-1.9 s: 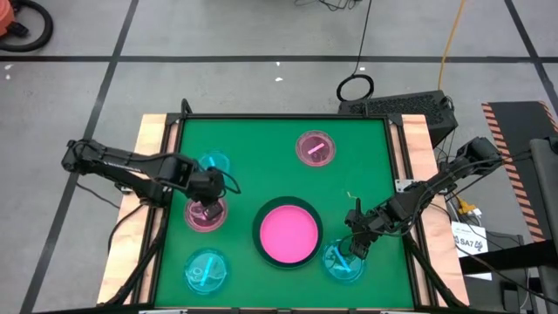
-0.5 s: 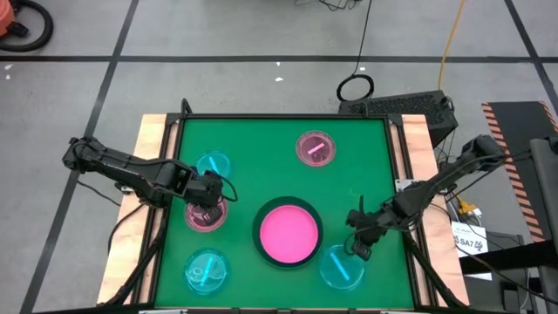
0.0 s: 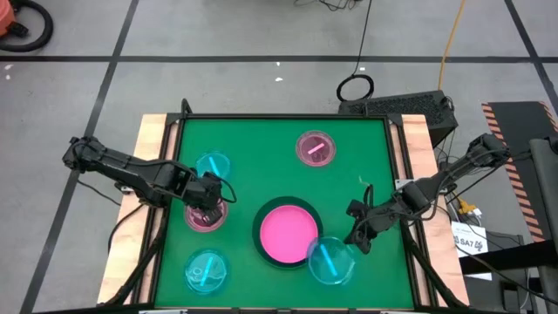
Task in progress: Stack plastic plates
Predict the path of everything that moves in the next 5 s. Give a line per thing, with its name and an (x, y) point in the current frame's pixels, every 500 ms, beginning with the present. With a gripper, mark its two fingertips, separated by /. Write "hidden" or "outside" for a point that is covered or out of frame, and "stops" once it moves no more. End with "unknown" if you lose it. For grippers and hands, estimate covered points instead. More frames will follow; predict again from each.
translucent blue plate: (330, 261) (307, 230) (291, 223) (289, 227) (289, 232) stops
translucent pink plate: (206, 212) (206, 212) (206, 212) (206, 212) (206, 212) (206, 212) (206, 212) (206, 212) (206, 212) (214, 207) (225, 200)
robot's left gripper: (213, 205)/(216, 210) (205, 217)/(208, 222) (196, 213)/(199, 219) (199, 207)/(202, 212) (200, 204)/(203, 209) (198, 203)/(201, 209) (195, 192)/(199, 196) (189, 186)/(196, 194) (190, 192)/(198, 200) (191, 197)/(197, 203) (201, 197)/(201, 197)
robot's right gripper: (344, 242)/(344, 242) (326, 219)/(326, 219) (312, 214)/(312, 214) (307, 219)/(307, 219) (307, 226)/(308, 226) (307, 230)/(310, 230) (307, 230)/(311, 228) (312, 230)/(316, 227) (314, 227)/(317, 224) (312, 222)/(315, 219) (312, 222)/(315, 219)

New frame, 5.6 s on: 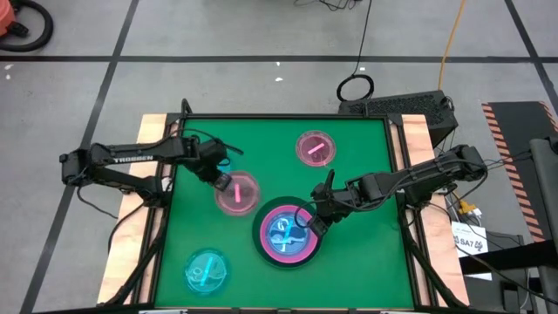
translucent pink plate: (237, 193) (252, 195) (268, 200) (286, 219) (287, 227) (287, 231) stops
robot's left gripper: (221, 183)/(221, 183) (235, 174)/(235, 174) (252, 190)/(252, 190) (267, 211)/(267, 211) (273, 225)/(273, 226) (268, 224)/(273, 226) (257, 202)/(262, 207) (242, 174)/(244, 180) (232, 143)/(231, 149) (231, 140)/(229, 149) (227, 145)/(225, 153)
robot's right gripper: (312, 222)/(315, 219) (311, 220)/(315, 217) (321, 196)/(323, 194) (334, 194)/(336, 190) (345, 192)/(347, 188) (353, 190)/(354, 185) (350, 185)/(353, 181) (330, 193)/(333, 192) (303, 215)/(306, 214) (296, 233)/(299, 232) (308, 243)/(310, 241)

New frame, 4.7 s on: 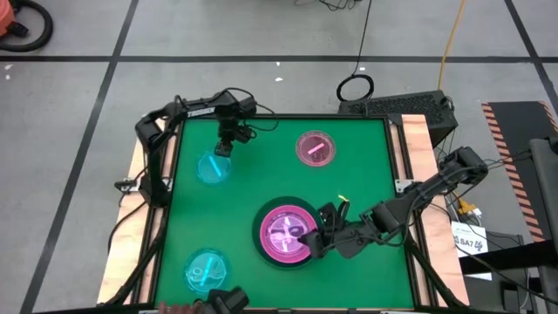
translucent blue plate: (213, 167) (214, 167) (221, 167) (232, 172) (258, 169) (288, 180) (295, 208) (293, 225) (289, 230) stops
robot's left gripper: (228, 143)/(226, 152) (228, 146)/(225, 154) (228, 151)/(228, 153) (229, 156)/(229, 156) (250, 146)/(250, 146) (275, 160)/(275, 160) (284, 187)/(284, 187) (285, 202)/(285, 203) (273, 203)/(278, 210) (264, 213)/(269, 225) (259, 219)/(263, 230)
robot's right gripper: (299, 238)/(301, 236) (318, 229)/(321, 226) (335, 188)/(338, 186) (343, 186)/(346, 183) (345, 186)/(348, 183) (353, 182)/(356, 178) (362, 183)/(364, 180) (356, 197)/(358, 193) (348, 216)/(351, 212) (348, 209)/(351, 206) (340, 176)/(342, 171)

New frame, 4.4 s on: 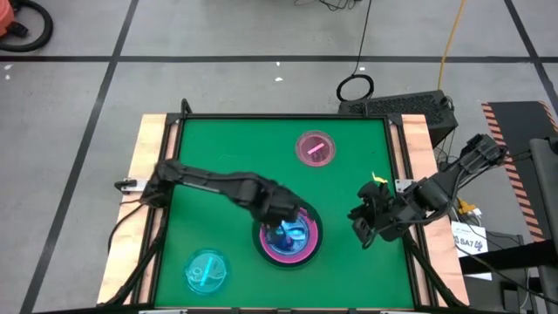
translucent pink plate: (315, 148) (315, 148) (315, 148) (315, 148) (314, 148) (313, 147) (315, 150) (316, 159) (310, 186) (301, 212) (292, 225)
robot's left gripper: (267, 212)/(272, 223) (259, 219)/(263, 231) (258, 223)/(262, 231) (250, 228)/(255, 234) (235, 207)/(240, 214) (204, 198)/(209, 202) (202, 203)/(206, 208) (201, 204)/(207, 212) (202, 216)/(208, 226) (197, 221)/(206, 230) (195, 223)/(207, 231)
robot's right gripper: (348, 216)/(351, 212) (343, 183)/(345, 179) (326, 166)/(326, 162) (317, 172)/(316, 165) (317, 170)/(316, 163) (315, 164)/(315, 162) (318, 164)/(318, 164) (320, 168)/(320, 168) (323, 195)/(323, 195) (318, 230)/(318, 230) (304, 239)/(304, 239)

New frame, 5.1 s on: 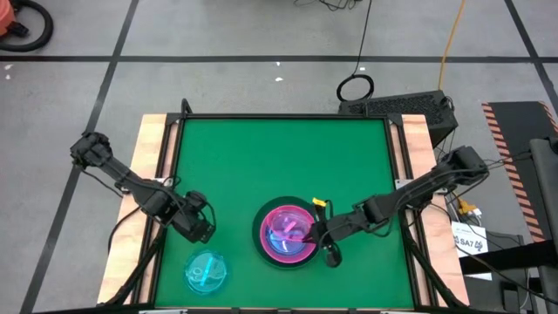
translucent blue plate: (206, 271) (206, 271) (206, 271) (206, 271) (206, 271) (206, 271) (207, 273) (214, 272) (227, 272) (249, 259) (278, 234)
robot's left gripper: (195, 223)/(206, 232) (195, 230)/(206, 239) (199, 238)/(210, 249) (201, 240)/(211, 251) (199, 245)/(207, 258) (194, 247)/(200, 256) (198, 252)/(201, 258) (202, 254)/(202, 254) (210, 257)/(210, 257) (227, 249)/(227, 249) (254, 223)/(254, 223)
robot's right gripper: (302, 240)/(302, 240) (300, 243)/(300, 241) (302, 249)/(300, 238) (296, 251)/(295, 239) (302, 247)/(300, 238) (303, 249)/(302, 240) (303, 249)/(302, 240) (303, 249)/(302, 241) (303, 249)/(302, 241) (307, 245)/(306, 238) (326, 232)/(324, 224)

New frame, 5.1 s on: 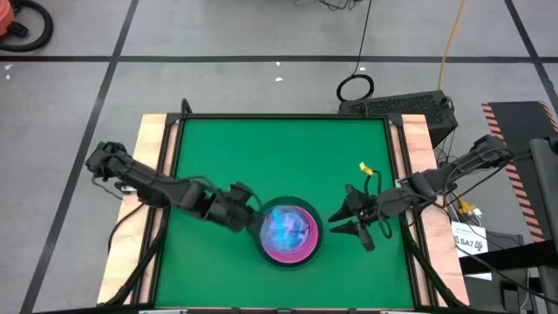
translucent blue plate: (284, 229) (300, 218) (299, 225) (289, 230) stops
robot's left gripper: (259, 216)/(259, 216) (280, 206)/(280, 206) (283, 212)/(283, 212) (273, 222)/(273, 222) (274, 215)/(279, 219) (295, 185)/(295, 186) (292, 180)/(292, 180) (265, 192)/(265, 192) (264, 193)/(264, 194) (240, 191)/(240, 191) (220, 184)/(220, 185)
robot's right gripper: (330, 230)/(328, 221) (343, 218)/(340, 209) (355, 204)/(352, 194) (361, 202)/(358, 192) (359, 199)/(358, 191) (363, 185)/(363, 185) (362, 179)/(362, 179) (347, 187)/(347, 187) (344, 192)/(344, 192) stops

